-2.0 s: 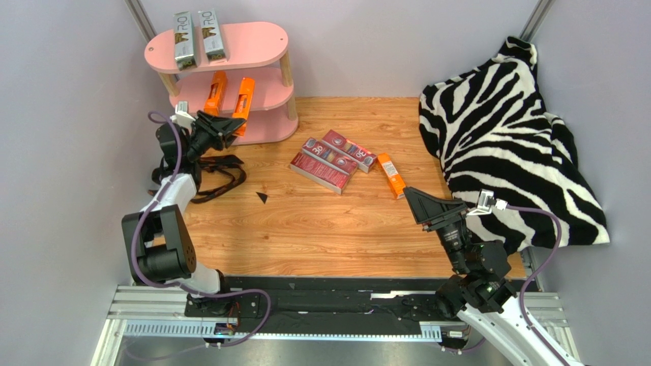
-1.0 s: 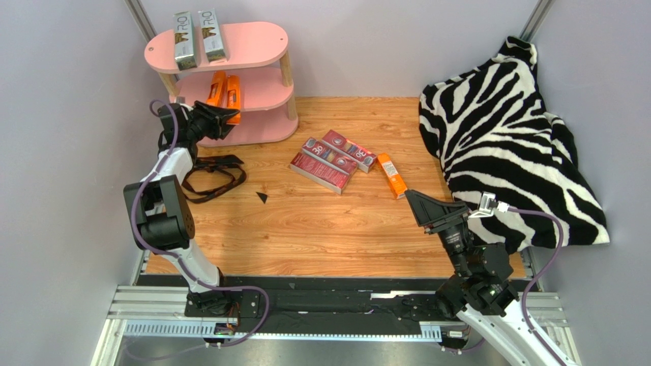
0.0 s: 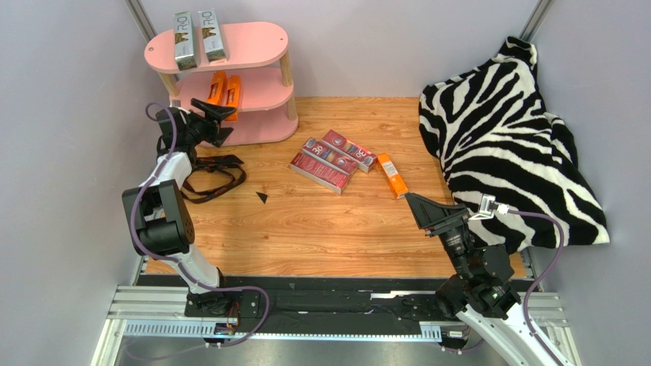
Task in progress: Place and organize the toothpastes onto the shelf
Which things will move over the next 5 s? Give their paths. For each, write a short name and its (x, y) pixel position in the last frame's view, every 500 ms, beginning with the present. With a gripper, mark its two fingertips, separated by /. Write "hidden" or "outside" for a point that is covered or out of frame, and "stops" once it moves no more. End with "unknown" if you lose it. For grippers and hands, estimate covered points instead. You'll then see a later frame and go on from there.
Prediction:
robot's left gripper: (231, 128)/(233, 109) (230, 125)/(232, 112) (229, 119)/(230, 110) (227, 114)/(229, 105) (236, 135)/(242, 119) (250, 158)/(265, 149) (270, 187)/(289, 182) (286, 199)/(305, 196) (292, 204)/(309, 202) stops
robot's right gripper: (407, 194)/(411, 194) (408, 195)/(412, 195) (408, 196)/(411, 196) (406, 197)/(411, 198) (402, 199)/(409, 201) (381, 193)/(399, 198) (375, 174)/(403, 177) (387, 168)/(416, 173) (381, 178)/(406, 181) (386, 183)/(399, 185) (391, 187)/(401, 189)

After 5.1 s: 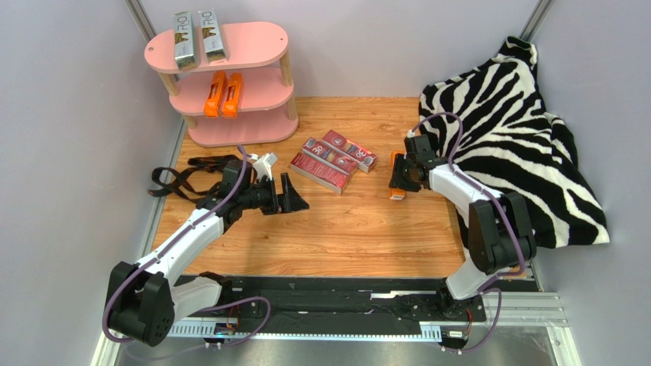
orange toothpaste box: (398, 175) (377, 171) (350, 197) (345, 206) (345, 210) (346, 211) (349, 207) (350, 196) (352, 185) (356, 179) (357, 179)
robot's left gripper: (291, 208)/(308, 206) (293, 204)/(308, 205) (307, 200)/(319, 205) (323, 188)/(330, 195) (328, 183)/(333, 189) (332, 185)/(333, 188) (336, 184)/(337, 184) (333, 177)/(334, 173) (334, 167)/(335, 162) (339, 165)/(340, 158) (340, 166)/(341, 159)
robot's right gripper: (391, 185)/(401, 187) (373, 184)/(381, 185) (353, 211)/(356, 209) (348, 222)/(350, 220) (346, 227)/(348, 224) (345, 227)/(348, 223) (353, 214)/(362, 207) (385, 209)/(400, 199) (375, 210)/(392, 201) (363, 208)/(381, 198) (359, 202)/(374, 195)

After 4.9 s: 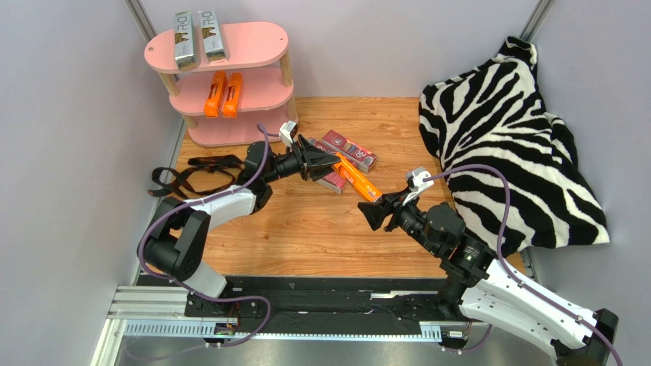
orange toothpaste box: (357, 179) (358, 178) (359, 177) (339, 177) (312, 184) (302, 192) (304, 198) (308, 199) (309, 197) stops
robot's left gripper: (340, 165)/(340, 158) (341, 166)/(342, 160) (339, 174)/(342, 164) (291, 162)/(309, 164) (249, 179)/(274, 185) (260, 184)/(283, 197) (276, 189)/(291, 208) (283, 199)/(292, 216) (283, 195)/(292, 207) (290, 196)/(300, 211) (290, 197)/(298, 211)
robot's right gripper: (359, 204)/(374, 196) (362, 199)/(373, 194) (364, 198)/(374, 194) (351, 192)/(361, 187) (325, 196)/(330, 191) (321, 195)/(320, 193) (327, 199)/(323, 197) (331, 191)/(327, 189) (331, 188)/(327, 188) (335, 185)/(331, 185) (337, 184)/(333, 183)

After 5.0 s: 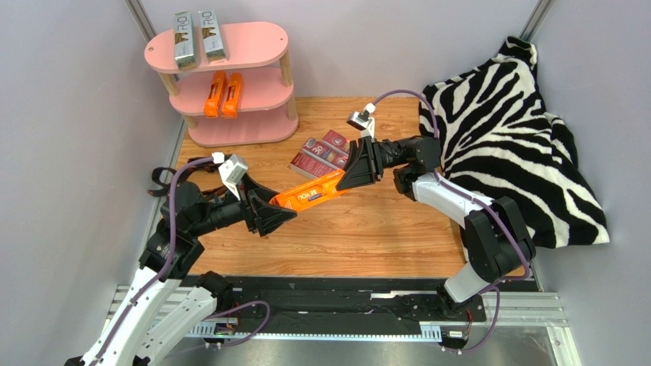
orange toothpaste box: (310, 192) (314, 193) (317, 195) (301, 184) (275, 172) (265, 154) (261, 130) (256, 116) (249, 106) (248, 99) (250, 95)
robot's left gripper: (289, 197)/(298, 211) (296, 199)/(300, 205) (297, 199)/(301, 205) (283, 191)/(288, 192) (260, 184)/(263, 182) (255, 168)/(257, 164) (251, 138)/(253, 133) (248, 125)/(249, 120) (243, 118)/(243, 111) (246, 111)/(246, 104) (245, 107)/(246, 99)
robot's right gripper: (337, 184)/(333, 183) (339, 185)/(334, 184) (348, 181)/(338, 176) (354, 168)/(366, 158) (372, 179)/(394, 177) (372, 181)/(395, 180) (371, 182)/(394, 181) (371, 183)/(394, 182) (370, 186)/(392, 184) stops

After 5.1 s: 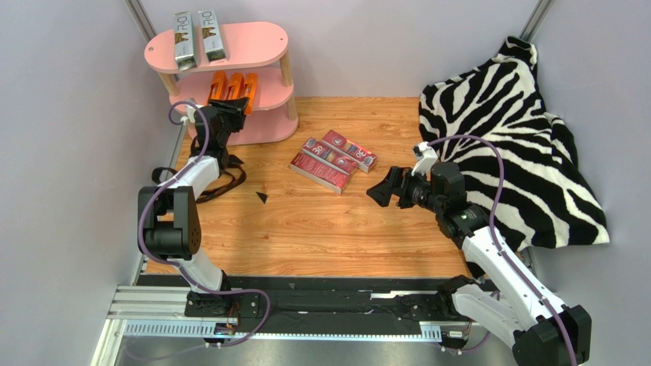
robot's left gripper: (245, 106)/(246, 98) (249, 115)/(252, 98) (251, 123)/(254, 105) (251, 122)/(254, 107) (252, 113)/(255, 99) (253, 126)/(258, 111) (250, 149)/(261, 138) (248, 179)/(263, 168) (256, 194)/(272, 185) (261, 198)/(276, 189) (263, 200)/(278, 191)
robot's right gripper: (368, 190)/(390, 189) (369, 193)/(391, 191) (370, 194)/(392, 192) (370, 194)/(392, 192) (370, 196)/(392, 194) (370, 196)/(392, 195) (366, 199)/(388, 198) (361, 189)/(385, 187) (360, 170)/(387, 167) (361, 155)/(386, 153) (348, 152)/(370, 150)

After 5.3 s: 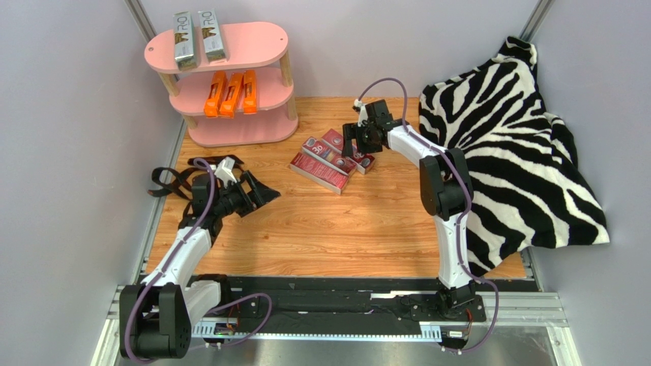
red 3D toothpaste box: (349, 150) (348, 158) (357, 182) (363, 195) (364, 194) (366, 192) (367, 192) (372, 189) (389, 176) (410, 181) (416, 185)
red 3D toothpaste box: (330, 157) (330, 163) (337, 185) (341, 197) stops
red toothpaste box: (319, 173) (314, 178) (312, 182) stops
robot's left gripper: (264, 202)/(278, 193) (264, 203)/(279, 195) (264, 206)/(278, 198) (264, 208)/(279, 201) (265, 210)/(279, 202) (265, 211)/(280, 203) (267, 211)/(281, 204) (263, 188)/(279, 187) (300, 182)/(318, 192) (327, 196)/(347, 213) (359, 201)/(377, 224)
robot's right gripper: (344, 154)/(363, 152) (345, 163)/(360, 161) (354, 197)/(372, 196) (356, 198)/(377, 197) (359, 197)/(379, 195) (360, 196)/(379, 195) (362, 196)/(375, 195) (364, 192)/(377, 194) (383, 181)/(393, 187) (404, 188)/(405, 196) (410, 187)/(408, 196)

